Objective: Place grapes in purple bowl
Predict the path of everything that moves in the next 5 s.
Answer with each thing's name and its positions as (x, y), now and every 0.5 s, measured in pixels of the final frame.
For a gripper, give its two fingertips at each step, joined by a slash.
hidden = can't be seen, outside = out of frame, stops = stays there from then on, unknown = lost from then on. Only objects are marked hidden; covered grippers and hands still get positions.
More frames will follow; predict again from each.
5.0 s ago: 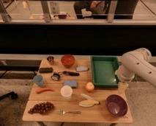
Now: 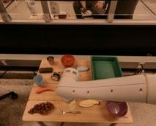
robot's right gripper: (72, 109)/(62, 91) (67, 111)/(57, 93) (64, 112)/(53, 95) (59, 113)/(49, 97) (55, 113)/(45, 98) (55, 113)/(45, 96) (54, 114)/(45, 97) (52, 116)/(43, 99) (47, 115)/(39, 99) (46, 115)/(39, 98) (46, 116)/(41, 99)

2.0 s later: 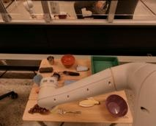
robot's right gripper: (55, 113)/(45, 98) (55, 113)/(45, 96) (54, 114)/(45, 97) (52, 116)/(43, 99) (47, 115)/(39, 99) (46, 115)/(39, 98) (46, 116)/(41, 99) (49, 114)/(43, 97) (49, 112)/(45, 99) (46, 110)/(43, 103) (44, 107)/(44, 106)

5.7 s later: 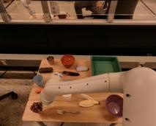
bunch of dark red grapes: (38, 107) (35, 103) (33, 98) (39, 93) (44, 88) (49, 84) (55, 82) (61, 79) (67, 77) (73, 75) (78, 73)
robot's right gripper: (42, 106)/(41, 104) (39, 102)/(38, 101) (37, 97)/(37, 96) (42, 89)/(41, 87) (47, 87)/(46, 85) (54, 83)/(54, 82) (61, 80)/(60, 78) (68, 78)/(68, 76) (74, 76)/(74, 74) (82, 73)/(82, 71) (89, 71)/(90, 70)

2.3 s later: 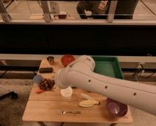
bunch of dark red grapes: (47, 84) (53, 82) (59, 80) (64, 78) (70, 76) (76, 74) (82, 72) (88, 70) (94, 68) (99, 66) (103, 65)
robot's right gripper: (52, 84)/(51, 82) (58, 82)/(58, 80) (64, 79)/(64, 77) (72, 76)/(71, 74) (80, 74)/(80, 72) (85, 72)/(86, 71) (91, 70)/(91, 68) (97, 68)/(98, 66) (102, 67)/(103, 66) (104, 67)/(105, 65) (107, 66)/(107, 64)

